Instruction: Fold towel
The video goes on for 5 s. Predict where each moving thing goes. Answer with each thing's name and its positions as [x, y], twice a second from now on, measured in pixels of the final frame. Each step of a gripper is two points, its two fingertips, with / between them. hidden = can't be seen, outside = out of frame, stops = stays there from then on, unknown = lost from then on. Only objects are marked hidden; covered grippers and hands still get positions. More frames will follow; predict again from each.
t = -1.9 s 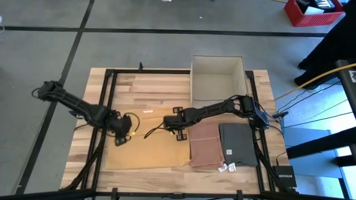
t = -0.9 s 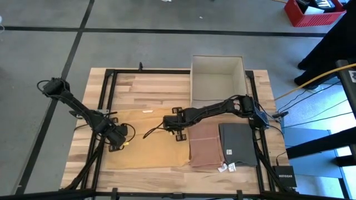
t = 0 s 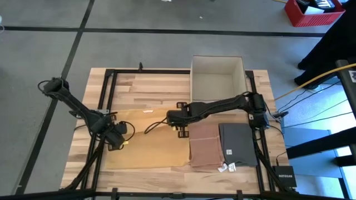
yellow towel: [148, 138] [148, 138] [148, 139] [148, 146] [148, 154] [148, 154] [148, 154] [148, 154] [147, 152] stops
robot's left gripper: [118, 134]/[118, 134] [121, 141]/[121, 141] [115, 161]/[115, 161] [103, 182]/[103, 182] [96, 191]/[96, 191] [123, 187]/[123, 189] outside [141, 197]/outside [137, 168]/[138, 172] [141, 169]/[143, 174] outside
robot's right gripper: [178, 122]/[178, 122] [178, 135]/[178, 134] [182, 156]/[182, 156] [183, 178]/[183, 178] outside [183, 189]/[183, 189] [185, 192]/[185, 191] [184, 190]/[184, 190] [182, 166]/[182, 166] [183, 147]/[183, 147] [184, 146]/[184, 146]

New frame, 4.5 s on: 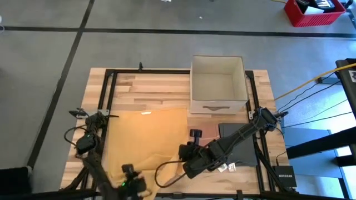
yellow towel: [147, 149] [147, 150] [147, 150] [147, 150] [147, 150] [147, 150] [147, 150] [148, 152] [150, 154] [151, 157] [150, 153]
robot's left gripper: [141, 169]/[143, 174] outside [148, 198]/outside [154, 199]/outside [156, 198]/outside outside [143, 199]/[143, 199] [120, 199]/[120, 199] outside outside [132, 195]/[132, 196]
robot's right gripper: [183, 147]/[183, 147] [184, 146]/[184, 146] [183, 146]/[183, 146] [183, 147]/[183, 146] [183, 147]/[183, 146] [183, 147]/[183, 147] [185, 151]/[185, 151] [193, 194]/[193, 194] outside outside [179, 150]/[179, 149]

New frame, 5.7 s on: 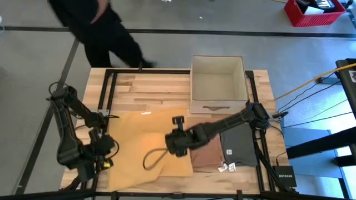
yellow towel: [149, 147] [149, 146] [148, 144] [147, 143] stops
robot's left gripper: [113, 146]/[113, 146] [110, 133]/[110, 133] [111, 122]/[111, 122] [112, 121]/[112, 121] [110, 120]/[113, 125] [127, 154]/[128, 160] [149, 145]/[149, 151] [152, 124]/[154, 129] [150, 121]/[152, 125] [134, 149]/[134, 154] [121, 144]/[122, 149]
robot's right gripper: [171, 135]/[171, 134] [173, 119]/[173, 119] [172, 114]/[172, 114] [173, 110]/[173, 110] [171, 109]/[173, 102] [173, 157]/[170, 148] [172, 174]/[171, 164] [171, 173]/[172, 164] [174, 179]/[176, 169] [174, 164]/[175, 155] [179, 164]/[180, 155]

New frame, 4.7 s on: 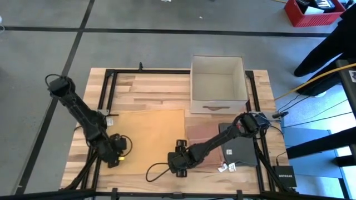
robot's left gripper: [122, 153]/[122, 158] [123, 150]/[124, 155] [113, 160]/[112, 166] [115, 172]/[115, 178] [124, 147]/[125, 154] [118, 142]/[118, 151] [115, 140]/[115, 148] [115, 140]/[115, 147] [115, 140]/[116, 147] [115, 142]/[115, 145] [115, 143]/[115, 145]
robot's right gripper: [175, 163]/[175, 154] [177, 165]/[177, 156] [180, 167]/[180, 158] [182, 169]/[181, 160] [175, 150]/[175, 140] [181, 144]/[179, 134] [181, 144]/[181, 134] [183, 144]/[183, 134] [180, 143]/[179, 133] [182, 139]/[181, 135] [181, 137]/[181, 136]

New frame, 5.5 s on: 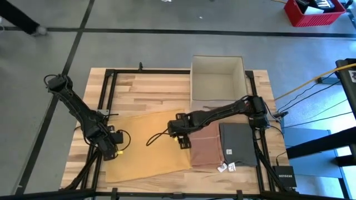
robot's left gripper: [115, 143]/[115, 150] [117, 140]/[118, 147] [116, 139]/[117, 146] [117, 143]/[117, 151] [117, 142]/[118, 148] [117, 142]/[117, 147] [116, 142]/[117, 146] [116, 144]/[116, 144] stops
robot's right gripper: [179, 139]/[178, 129] [175, 138]/[174, 129] [182, 141]/[181, 131] [179, 140]/[178, 129] [177, 139]/[175, 128] [179, 139]/[178, 130] [183, 138]/[182, 133] [182, 135]/[182, 134] [183, 145]/[182, 139] [177, 140]/[177, 128] [184, 142]/[184, 131]

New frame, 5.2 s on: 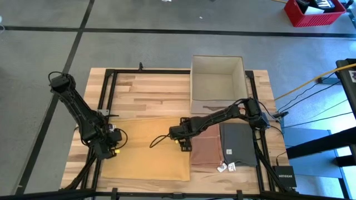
yellow towel: [146, 149] [146, 148] [146, 148] [146, 149] [147, 144] [148, 138] [149, 131] [151, 142] [150, 147] [151, 140] [151, 136]
robot's left gripper: [117, 143]/[117, 143] [117, 143]/[117, 143] [117, 143]/[117, 143] [117, 143]/[117, 143] [115, 146]/[115, 146] [113, 134]/[113, 134] [117, 125]/[117, 125] [117, 157]/[117, 157] [116, 151]/[116, 151] [115, 128]/[115, 128] [117, 161]/[117, 161]
robot's right gripper: [183, 142]/[183, 132] [183, 143]/[182, 134] [183, 142]/[182, 135] [185, 141]/[184, 139] [179, 143]/[179, 143] [185, 129]/[185, 129] [185, 110]/[185, 110] [186, 151]/[186, 150] [180, 140]/[180, 139] [180, 107]/[180, 106] [185, 149]/[185, 149]

